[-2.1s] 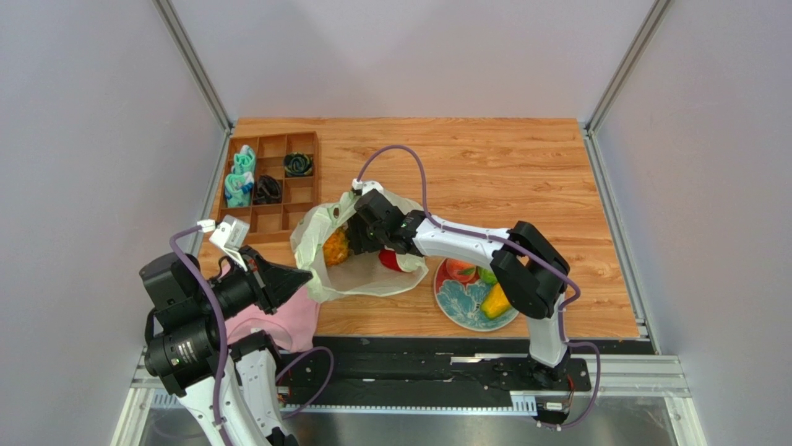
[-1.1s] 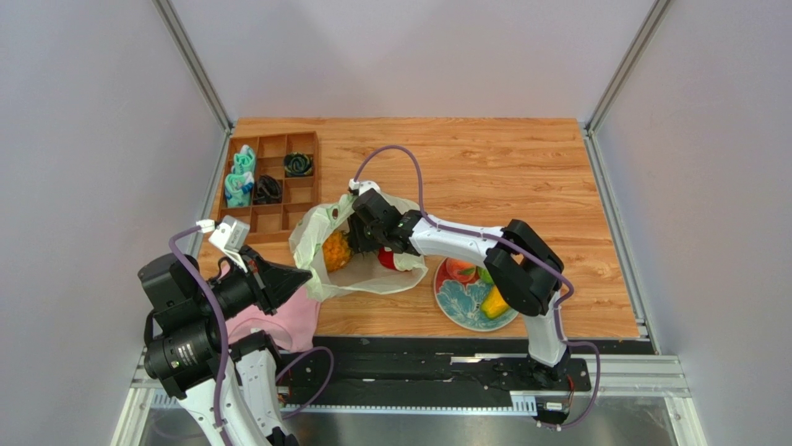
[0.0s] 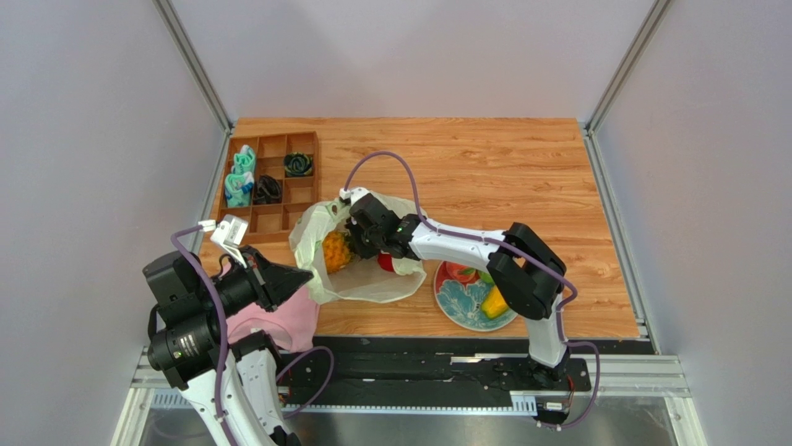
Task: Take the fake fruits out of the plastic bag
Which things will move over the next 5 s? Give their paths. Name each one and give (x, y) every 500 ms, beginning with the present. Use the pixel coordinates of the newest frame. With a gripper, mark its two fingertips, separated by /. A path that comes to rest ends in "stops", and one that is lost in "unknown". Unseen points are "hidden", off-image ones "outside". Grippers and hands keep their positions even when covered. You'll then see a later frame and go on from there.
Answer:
pale green plastic bag: (356, 250) (356, 247) (349, 238) (344, 241) (344, 242) (342, 249) (339, 251) (339, 252) (340, 251) (331, 249) (327, 252)
toy pineapple: (343, 249) (334, 220) (338, 229) (353, 239) (379, 274) (347, 286) (368, 289) (371, 287) (354, 275) (331, 260) (304, 240)
red bell pepper: (390, 260) (387, 256) (387, 259) (370, 265) (357, 265) (347, 258) (346, 259) (346, 260) hidden hidden (329, 281)
robot's left gripper: (311, 271)/(311, 271) (310, 265)/(310, 265) (280, 215)/(280, 215) (257, 189)/(257, 189) (260, 184)/(260, 184) (277, 207)/(277, 207) (282, 216)/(282, 216) stops
robot's right gripper: (356, 249)/(356, 249) (347, 226)/(347, 226) (354, 230)/(354, 230) (371, 219)/(371, 219) (383, 186)/(383, 186) (370, 240)/(375, 220) (349, 286)/(352, 257) (358, 277)/(360, 267) (343, 256)/(343, 255) (342, 240)/(342, 239) (290, 205)/(291, 205)

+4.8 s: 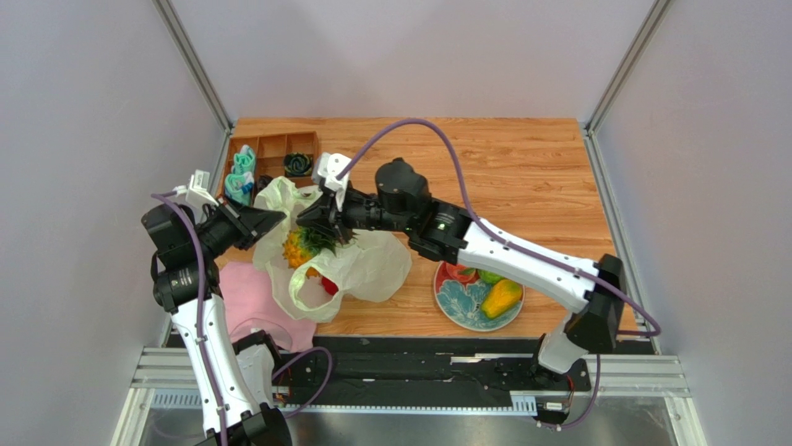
pale green plastic bag: (328, 253) (327, 252) (327, 248) (317, 235) (318, 236) (323, 232) (333, 223) (336, 217) (348, 214) (362, 223) (362, 225)
toy pineapple: (308, 244) (300, 234) (292, 250) (311, 206) (310, 181) (315, 160) (334, 163) (346, 189) (355, 212) (374, 253) (370, 268)
red bell pepper: (329, 281) hidden (321, 278) hidden hidden hidden hidden (336, 242) (339, 232) (343, 209) (346, 206)
robot's left gripper: (283, 213)/(283, 213) (285, 206)/(285, 206) (279, 194)/(279, 194) (279, 193)/(279, 193) (280, 198)/(280, 198) (280, 199)/(280, 199) (290, 201)/(290, 201) (285, 191)/(285, 191) (294, 195)/(294, 195) stops
robot's right gripper: (298, 218)/(298, 217) (295, 180)/(295, 180) (282, 205)/(282, 204) (307, 154)/(307, 153) (289, 168)/(290, 167) (310, 147)/(310, 146) (304, 141)/(305, 140) (330, 232)/(331, 231) (339, 246)/(340, 246) (351, 281)/(348, 265) (355, 275)/(352, 249)

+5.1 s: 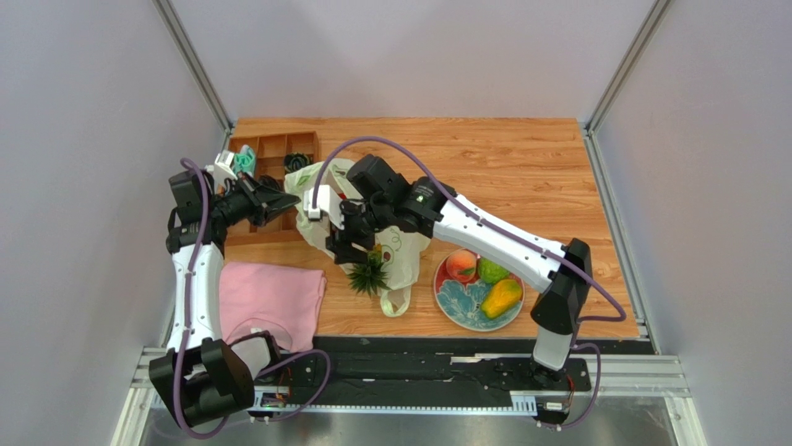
toy pineapple: (370, 268) (387, 266) (401, 267) (400, 270) (396, 271) (358, 271) (362, 255) (432, 270) (461, 287) stops
robot's right gripper: (336, 261)/(337, 236) (360, 274)/(377, 247) (376, 275)/(397, 247) (382, 276)/(389, 241) (390, 280)/(394, 260) (356, 257)/(356, 257) (348, 231)/(348, 231) (443, 261)/(443, 261) (459, 274)/(459, 274) (456, 270)/(456, 270) (454, 284)/(458, 258)

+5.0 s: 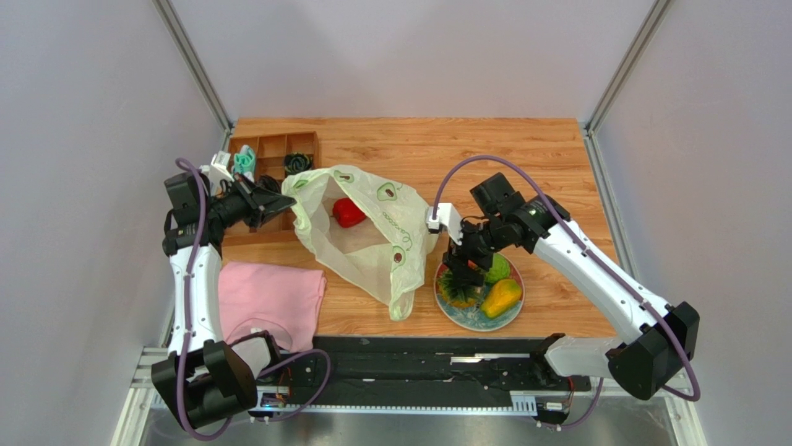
pale green plastic bag: (366, 233) (365, 232) (366, 228) (378, 239) (372, 240) (363, 247) (357, 256) (355, 266) stops
red bell pepper: (348, 212) (348, 212) hidden (342, 237) (339, 240) (338, 249) (334, 264) (333, 271) (339, 277) (339, 272) (334, 265)
robot's left gripper: (294, 200)/(294, 200) (295, 199)/(295, 199) (296, 203)/(296, 203) (305, 226)/(305, 226) (293, 247)/(293, 247) (290, 260)/(290, 260) (278, 260)/(278, 260) (292, 262)/(292, 262) (302, 284)/(302, 284) (307, 281)/(307, 281) (295, 229)/(295, 229)
robot's right gripper: (454, 284)/(458, 258) (412, 243)/(417, 211) (341, 251)/(344, 239) (349, 232)/(360, 215) (352, 245)/(370, 219) (359, 251)/(375, 220) (355, 265)/(366, 230) (362, 280)/(369, 248) (367, 291)/(373, 260) (370, 277)/(371, 273) (356, 269)/(357, 264)

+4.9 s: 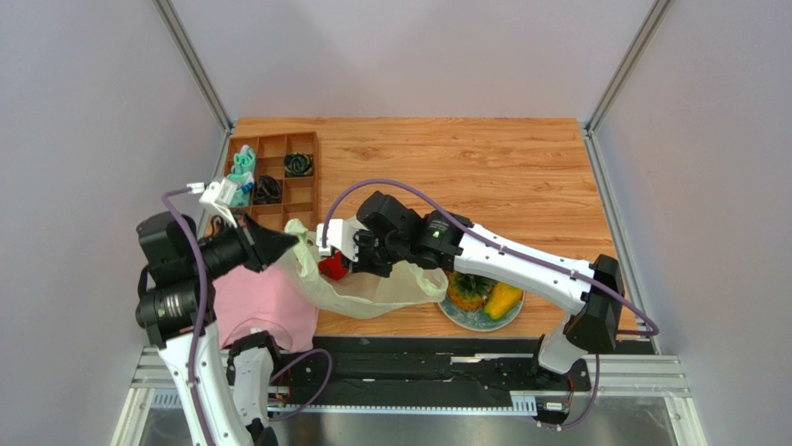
pale green plastic bag: (361, 270) (355, 265) (348, 259) (344, 257) (350, 260) stops
toy pineapple: (468, 289) (468, 289) (468, 289) hidden (468, 289) (470, 285) (471, 282) (471, 281) (472, 277) (473, 269) (473, 266)
red bell pepper: (334, 265) hidden (333, 266) hidden (332, 263) (342, 259) (429, 287) (459, 314) (466, 318) (464, 309) (461, 305)
peach: hidden hidden hidden hidden hidden (464, 256) (466, 255) (467, 255) (472, 250) (479, 242) (477, 220)
robot's left gripper: (297, 236)/(297, 236) (293, 251)/(293, 251) (290, 266)/(290, 266) (293, 269)/(293, 269) (304, 275)/(304, 275) (296, 236)/(296, 236) (290, 218)/(290, 218) (290, 220)/(290, 220) (292, 224)/(292, 224) (294, 230)/(294, 230) (298, 234)/(298, 234)
robot's right gripper: (357, 269)/(357, 266) (340, 278)/(346, 263) (314, 267)/(341, 241) (330, 261)/(339, 251) (330, 261)/(336, 250) (343, 268)/(345, 254) (423, 278)/(420, 260) (478, 330)/(470, 319) (482, 333)/(472, 324) (479, 321)/(469, 313) (484, 320)/(463, 304)

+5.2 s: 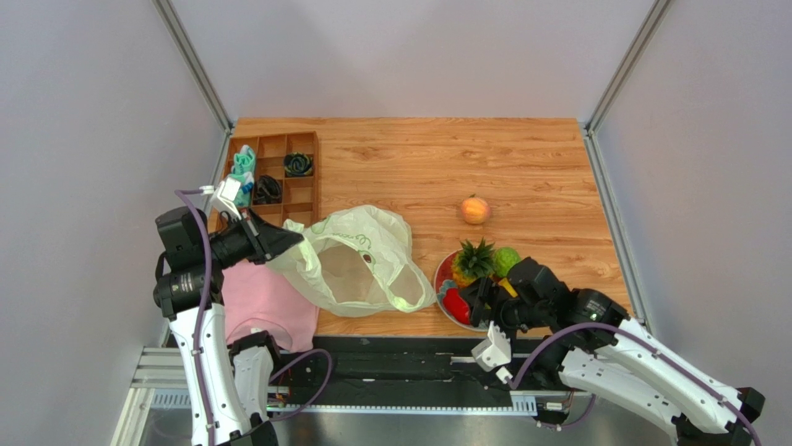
peach: (475, 209) (457, 191) (457, 194) (457, 195) (457, 190) (470, 207) (502, 269) hidden hidden (496, 290) (496, 290)
robot's left gripper: (301, 235)/(301, 235) (304, 238)/(304, 238) (304, 239)/(304, 239) (302, 237)/(302, 237) (300, 237)/(300, 237) (297, 230)/(297, 230) (295, 219)/(295, 219) (296, 220)/(296, 220) (297, 223)/(297, 223) (301, 230)/(301, 230) (304, 237)/(304, 237)
robot's right gripper: (478, 315)/(458, 295) (390, 237)/(392, 205) (422, 134)/(448, 117) (443, 187)/(468, 174) (451, 194)/(466, 186) (461, 175)/(479, 165) (495, 282)/(508, 262) (490, 296)/(497, 276) (486, 305)/(496, 271) (484, 264)/(501, 226) (367, 277)/(366, 268)

